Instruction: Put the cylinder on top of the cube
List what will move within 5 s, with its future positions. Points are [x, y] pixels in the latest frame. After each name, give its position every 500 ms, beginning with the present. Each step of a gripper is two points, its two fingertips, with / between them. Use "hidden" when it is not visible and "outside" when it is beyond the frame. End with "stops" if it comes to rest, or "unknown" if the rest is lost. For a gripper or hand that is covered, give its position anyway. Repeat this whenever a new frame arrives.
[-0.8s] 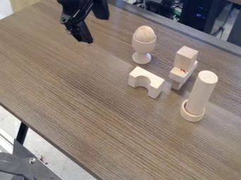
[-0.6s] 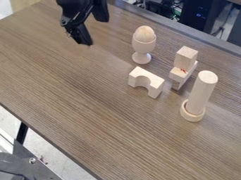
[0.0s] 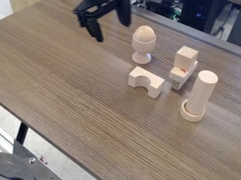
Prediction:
wooden cylinder: [201, 94] [201, 94] [201, 94] [201, 94] [201, 94] [201, 94] [201, 94] [200, 93] [208, 81] [220, 59] [218, 20]
black robot gripper: [100, 41]/[127, 26] [126, 43]/[159, 35] [152, 52]/[192, 48] [178, 62]/[222, 62] [194, 77]/[237, 79] [197, 81]/[239, 84] [193, 82]/[233, 84] [194, 82]/[222, 82] [201, 68]/[228, 67] [212, 44]/[238, 42] outside

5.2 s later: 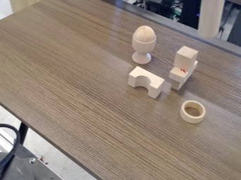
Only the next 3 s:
wooden cylinder: [214, 6] [204, 1] [199, 4] [198, 14] [198, 19] [197, 22] [197, 22]
black robot gripper: outside outside outside [193, 1]/[217, 0] [193, 5]/[217, 3] [191, 7]/[216, 5] [191, 7]/[215, 5]

